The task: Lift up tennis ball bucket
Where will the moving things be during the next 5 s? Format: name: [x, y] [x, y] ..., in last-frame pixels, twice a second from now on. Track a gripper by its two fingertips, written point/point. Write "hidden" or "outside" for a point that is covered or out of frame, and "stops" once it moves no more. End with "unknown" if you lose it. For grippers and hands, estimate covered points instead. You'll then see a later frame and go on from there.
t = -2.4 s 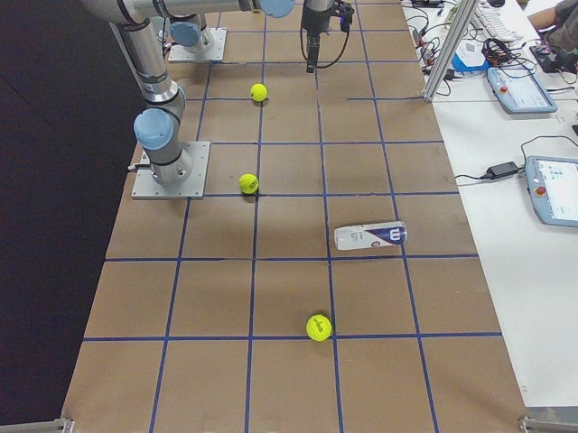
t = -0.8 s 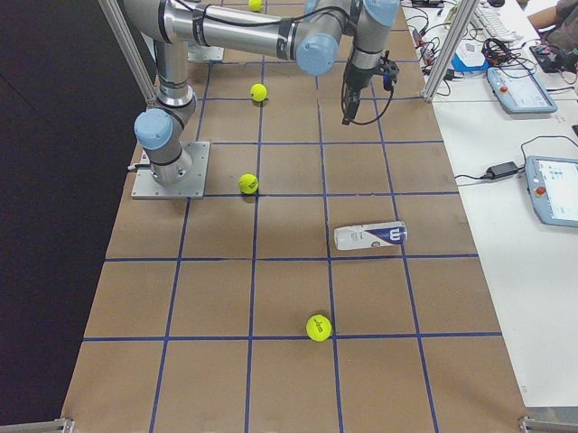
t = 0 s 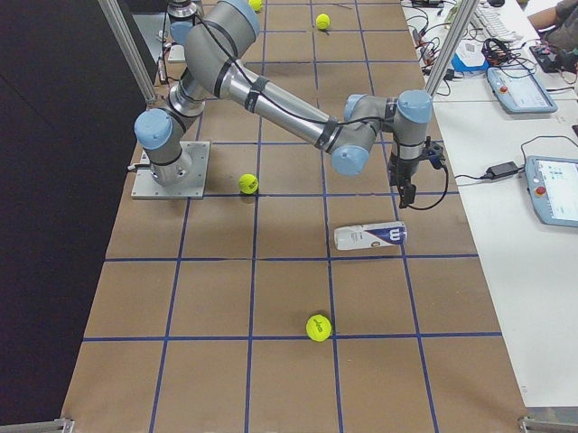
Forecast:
white and blue tennis ball can: [370, 235] [370, 235] [370, 235] [370, 235] [370, 233] [368, 195] [366, 156] [357, 129] [343, 111] [329, 93] [321, 88]
left gripper: [404, 207]/[396, 190] [414, 235]/[404, 217] [411, 241]/[402, 224] [407, 244]/[399, 227] [403, 244]/[396, 227] [400, 197]/[389, 183] [397, 150]/[382, 138] [383, 118]/[368, 109] [361, 98]/[346, 92] [338, 78]/[325, 76] [328, 71]/[314, 70]

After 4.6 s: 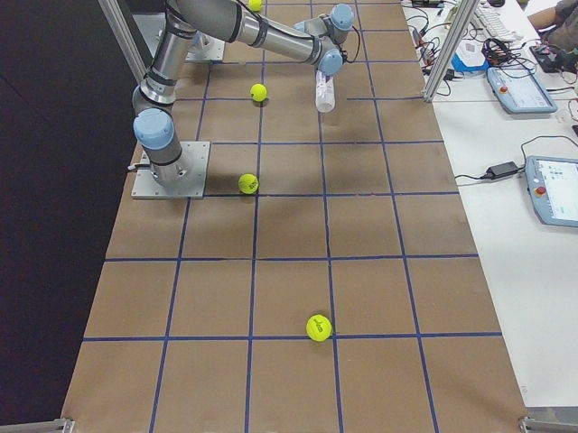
white and blue tennis ball can: [325, 88] [319, 87] [315, 87] [316, 87] [317, 87] [317, 87] [317, 88] [317, 89] [320, 90] [328, 82] [338, 67]
left gripper: [332, 72]/[319, 71] [326, 71]/[312, 70] [325, 72]/[309, 69] [335, 76]/[316, 69] [344, 79]/[321, 68] [327, 80]/[315, 66] [321, 83]/[314, 69] [317, 86]/[314, 73] stops
right gripper: outside outside outside outside outside outside outside [309, 71]/[322, 71] [312, 71]/[326, 71] [320, 62]/[335, 62] [330, 47]/[345, 47]

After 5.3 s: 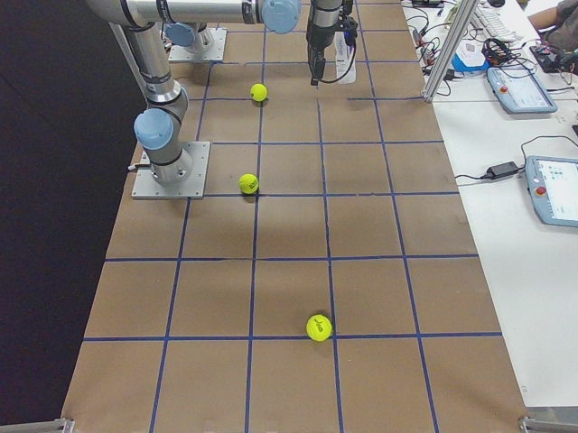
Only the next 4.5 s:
right gripper: [336, 37]/[351, 37] [340, 35]/[355, 34] [345, 33]/[358, 31] [348, 33]/[360, 31] [349, 35]/[361, 32] [348, 32]/[359, 30] [346, 30]/[358, 28] [344, 27]/[356, 25] outside outside

